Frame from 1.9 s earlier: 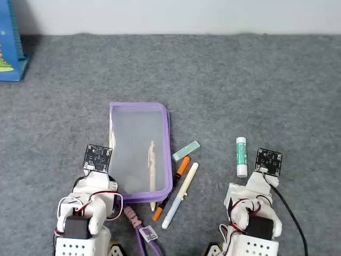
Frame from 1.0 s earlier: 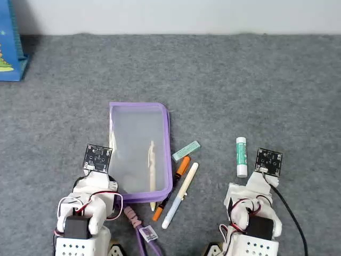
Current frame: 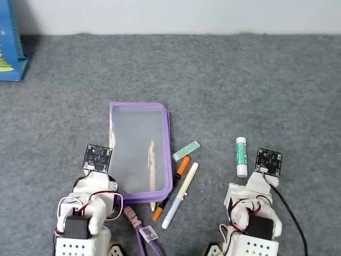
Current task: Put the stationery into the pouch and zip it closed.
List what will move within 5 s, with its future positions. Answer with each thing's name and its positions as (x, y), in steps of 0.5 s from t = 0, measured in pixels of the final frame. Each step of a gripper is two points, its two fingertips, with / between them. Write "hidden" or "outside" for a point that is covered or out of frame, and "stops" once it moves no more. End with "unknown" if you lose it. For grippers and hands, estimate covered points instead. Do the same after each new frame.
left gripper: (101, 177)/(106, 178) (101, 177)/(106, 178) (101, 177)/(106, 178) (101, 177)/(106, 178) (101, 177)/(106, 178) (101, 177)/(106, 178) (101, 177)/(106, 178) (101, 177)/(106, 178) (101, 177)/(106, 178) (100, 178)/(105, 179) (60, 188)/(66, 186)
right gripper: (242, 189)/(248, 190) (220, 188)/(226, 188) (212, 184)/(217, 183) (211, 176)/(217, 175) (204, 174)/(211, 171) (189, 181)/(195, 177) (178, 184)/(183, 180) (162, 191)/(167, 187) (157, 198)/(163, 193) (155, 199)/(164, 191) (143, 213)/(156, 200)

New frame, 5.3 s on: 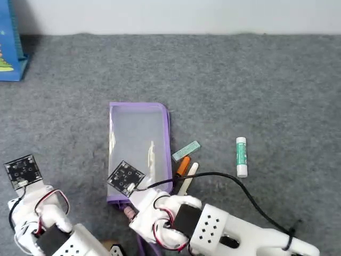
purple mesh zipper pouch: (140, 154) (140, 154) (140, 154) (140, 154) (139, 153) (139, 153) (138, 151) (142, 137) (146, 127) stops
left gripper: (37, 194)/(43, 191) (35, 194)/(46, 180) (35, 194)/(48, 180) (35, 194)/(48, 179) (35, 194)/(48, 178) (34, 194)/(47, 179) (34, 194)/(47, 179) (51, 183)/(74, 172) (75, 172)/(109, 165) (86, 170)/(123, 163) (89, 169)/(127, 162)
right gripper: (136, 221)/(151, 206) (134, 226)/(149, 211) (135, 219)/(149, 205) (139, 206)/(151, 193) (140, 209)/(153, 196) (132, 229)/(144, 218) (133, 219)/(139, 213) (138, 195)/(144, 190) (142, 182)/(149, 177) stops

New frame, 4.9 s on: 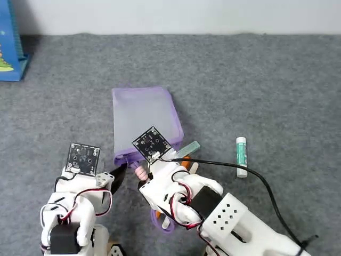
left gripper: (89, 170)/(127, 163) (88, 167)/(127, 158) (92, 167)/(130, 160) (96, 166)/(133, 162) (98, 166)/(135, 164) (99, 165)/(133, 162) (101, 163)/(123, 156) (102, 161)/(113, 156) (101, 160)/(110, 156) stops
right gripper: (142, 181)/(149, 176) (142, 181)/(149, 176) (143, 177)/(150, 172) (144, 172)/(151, 168) (143, 173)/(151, 168) (143, 177)/(152, 170) (148, 174)/(156, 168) (154, 171)/(163, 164) (158, 172)/(172, 162) (156, 174)/(172, 163) (165, 175)/(179, 164)

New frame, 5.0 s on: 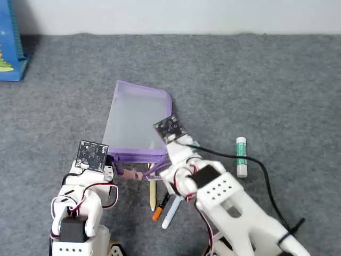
purple mesh zipper pouch: (140, 125) (140, 125) (137, 123) (135, 121) stops
right gripper: (165, 175)/(179, 164) (171, 172)/(178, 167) (195, 160)/(201, 157) (218, 148)/(223, 146) (240, 138)/(246, 137) (258, 135)/(264, 134) (226, 164)/(239, 162) (177, 169)/(194, 158) (164, 166)/(181, 154) (160, 163)/(178, 153) (162, 167)/(176, 156)

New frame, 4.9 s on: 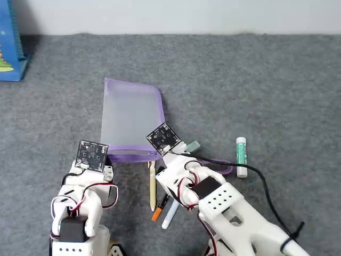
purple mesh zipper pouch: (133, 122) (133, 122) (133, 122) (144, 126) (151, 126) (152, 131) (153, 134) (143, 135) (132, 136) (123, 136) (118, 135)
left gripper: (101, 158)/(108, 156) (101, 158)/(108, 156) (101, 158)/(108, 156) (100, 158)/(109, 155) (97, 158)/(123, 153) (96, 157)/(111, 153) (93, 157)/(117, 154) (89, 157)/(108, 155) (85, 157)/(99, 155) (81, 156)/(90, 154) (78, 153)/(87, 150)
right gripper: (162, 168)/(177, 157) (161, 162)/(172, 155) (165, 159)/(172, 155) (161, 162)/(168, 157) (160, 162)/(167, 157) (165, 166)/(172, 161) (160, 170)/(168, 165) (169, 164)/(185, 155) (177, 157)/(202, 144) (185, 153)/(216, 137) (190, 156)/(219, 144)

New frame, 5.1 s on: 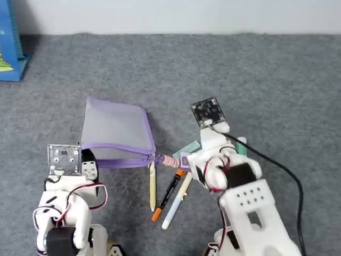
purple mesh zipper pouch: (117, 135) (117, 133) (126, 123) (126, 123) (126, 122) (125, 123) (124, 123) (124, 118) stops
green and white glue stick: (241, 157) hidden hidden hidden (233, 162) (222, 152) (193, 127) (162, 104) (142, 97) (124, 97) (123, 99)
left gripper: (78, 153)/(86, 149) (78, 140)/(86, 138) (88, 134)/(95, 133) (88, 134)/(95, 133) (88, 134)/(95, 133) (85, 130)/(92, 129) (82, 125)/(89, 124) (83, 120)/(90, 118) stops
right gripper: (191, 156)/(220, 145) (213, 156)/(244, 150) (225, 150)/(254, 147) (226, 150)/(247, 148) (227, 150)/(240, 149) (213, 139)/(225, 137) (180, 117)/(196, 112) (149, 94)/(167, 88) (130, 89)/(148, 81) (112, 90)/(128, 81) (112, 93)/(127, 83)

